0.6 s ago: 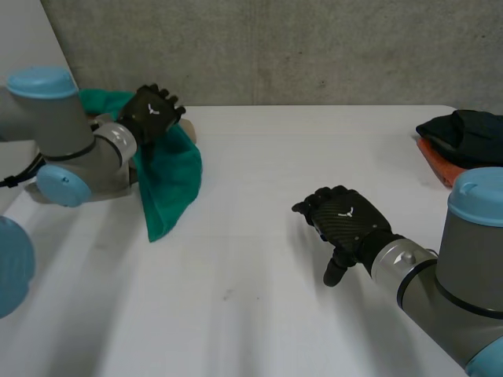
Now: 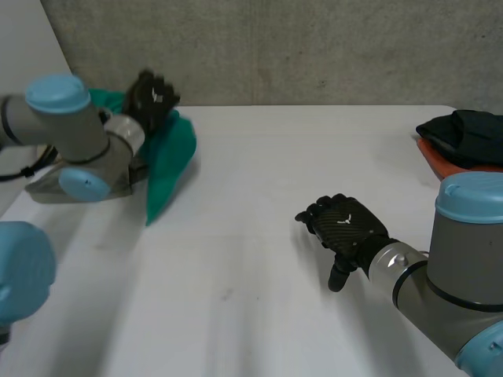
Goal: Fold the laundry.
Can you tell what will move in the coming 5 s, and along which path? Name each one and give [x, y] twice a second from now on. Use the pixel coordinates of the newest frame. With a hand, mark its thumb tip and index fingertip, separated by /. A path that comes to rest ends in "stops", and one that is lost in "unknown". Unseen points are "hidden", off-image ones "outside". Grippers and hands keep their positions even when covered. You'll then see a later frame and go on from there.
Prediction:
green towel: [153, 145] [203, 183] [253, 220] [250, 216] [308, 167] [264, 213] [257, 221] [267, 221] [267, 118] [263, 165] [268, 181]
left robot hand: [156, 137]/[177, 104] [192, 171]/[210, 121] [228, 205]/[243, 138] [180, 249]/[202, 193] [226, 210]/[233, 180] [199, 208]/[205, 180] [151, 231]/[166, 175] [148, 248]/[160, 212] [131, 75]/[138, 49] [149, 172]/[158, 147] [162, 201]/[177, 172]
right robot hand: [335, 287]/[297, 218] [349, 275]/[320, 205] [362, 263]/[343, 192] [294, 214]/[298, 177] [336, 108]/[340, 69] [329, 185]/[313, 148] [370, 236]/[345, 182] [362, 233]/[351, 199] [395, 49]/[388, 24] [364, 181]/[351, 157] [375, 212]/[359, 186]

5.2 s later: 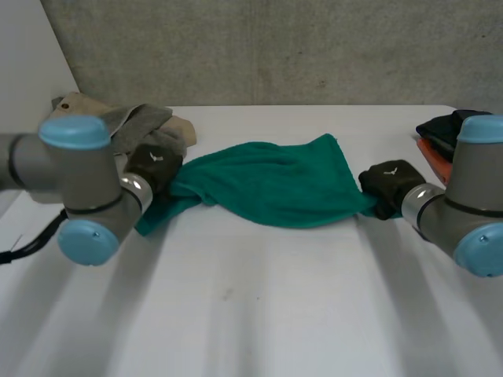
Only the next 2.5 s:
green towel: [267, 183] [287, 157] [287, 35] [288, 98] [289, 161] [291, 223]
left robot hand: [164, 197]/[179, 169] [72, 91]/[78, 64] outside outside outside [157, 192]/[169, 169]
right robot hand: [381, 215]/[364, 190] [486, 85]/[473, 52] outside outside outside [436, 209]/[419, 188]

